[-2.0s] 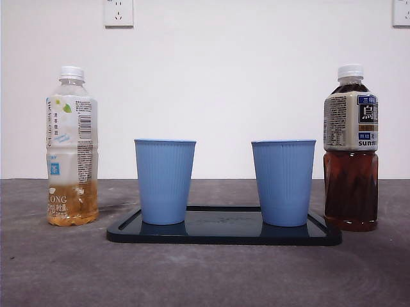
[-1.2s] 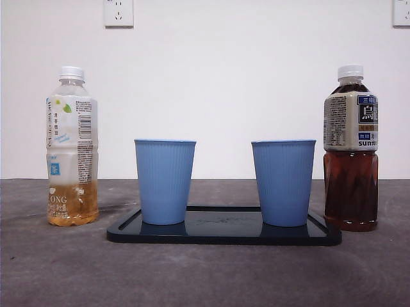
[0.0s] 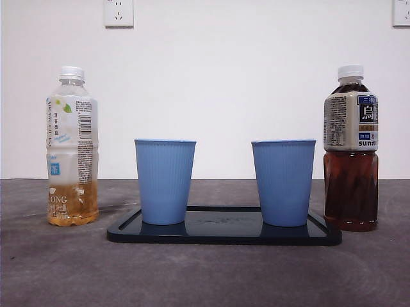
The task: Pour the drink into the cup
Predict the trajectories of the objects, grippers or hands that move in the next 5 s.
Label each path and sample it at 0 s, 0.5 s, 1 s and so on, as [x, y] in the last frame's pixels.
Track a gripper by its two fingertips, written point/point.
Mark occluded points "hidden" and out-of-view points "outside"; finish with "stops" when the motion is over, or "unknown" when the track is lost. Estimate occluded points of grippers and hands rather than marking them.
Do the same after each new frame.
dark oolong tea bottle: [351, 150] [351, 150] [351, 150] [351, 150] [351, 150] [352, 150] [360, 144] [373, 111] [379, 93] [379, 95] [377, 101]
right gripper: outside [400, 25]/[409, 46] [368, 103]/[408, 121] [343, 144]/[399, 158] [334, 158]/[387, 168] [328, 167]/[377, 175] [339, 164]/[383, 168] [364, 132]/[399, 123] [391, 115]/[409, 96] [407, 114]/[409, 91] [405, 118]/[409, 94]

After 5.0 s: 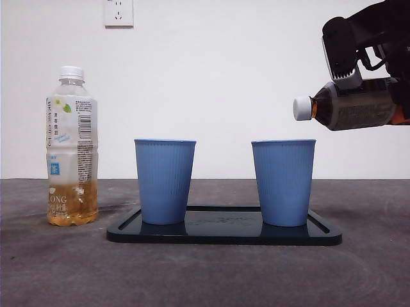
dark oolong tea bottle: [377, 102] [372, 95] [374, 73] [359, 105] [346, 143] [346, 151] stops
left gripper: outside outside outside outside outside outside outside outside [47, 77]/[4, 95] [78, 135]/[18, 148] [93, 158]/[36, 166]
right gripper: [405, 118]/[409, 95] [397, 113]/[405, 91] [370, 93]/[399, 84] [342, 125]/[382, 126] [328, 161]/[369, 164] [325, 164]/[370, 167] [343, 151]/[390, 152] [367, 84]/[409, 89] [372, 23]/[409, 30] [371, 18]/[409, 25] [370, 13]/[409, 20]

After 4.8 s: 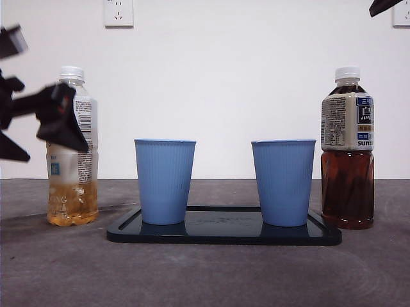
white-labelled yellow tea bottle: [72, 149] [72, 149] [72, 149] [69, 147] [61, 134] [50, 106] [38, 80] [38, 77] [51, 94] [65, 102] [69, 108]
left gripper: [87, 150]/[29, 159] [100, 169]/[44, 175] [98, 171]/[49, 176] [93, 171]/[48, 174] [82, 160]/[38, 159] [58, 135]/[19, 126] [28, 109]/[2, 95] [16, 105]/[2, 86] [25, 118]/[15, 95] [40, 124]/[32, 101] [41, 128]/[37, 105]

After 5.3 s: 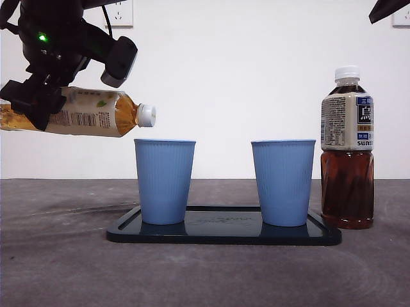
white-labelled yellow tea bottle: [72, 111] [73, 107] [80, 83] [82, 44] [77, 76] [78, 109] [84, 139] [84, 149] stops
left gripper: [43, 130]/[40, 106] [49, 128]/[42, 103] [76, 111]/[53, 88] [99, 74]/[57, 69] [100, 103]/[57, 106] [102, 135]/[59, 139] [106, 162]/[64, 166] [109, 171]/[62, 174] [112, 167]/[56, 170] [97, 143]/[34, 148] [55, 98]/[1, 108]
right gripper: [370, 22]/[409, 29] [371, 23]/[409, 30] [373, 28]/[409, 35] [373, 28]/[409, 35] [373, 28]/[409, 35] [373, 28]/[409, 35] [373, 28]/[409, 35] [373, 28]/[409, 35] [373, 28]/[409, 35] [375, 30]/[409, 37] [379, 42]/[409, 49]

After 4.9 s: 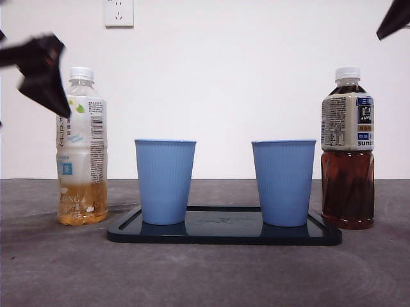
left gripper: [69, 116]/[1, 125] [38, 75]/[0, 86] outside outside outside outside outside outside outside outside outside
right gripper: [378, 38]/[409, 45] [388, 52]/[409, 59] [404, 62]/[409, 69] [404, 62]/[409, 69] [404, 62]/[409, 69] [404, 61]/[409, 68] [400, 56]/[409, 63] outside outside outside outside

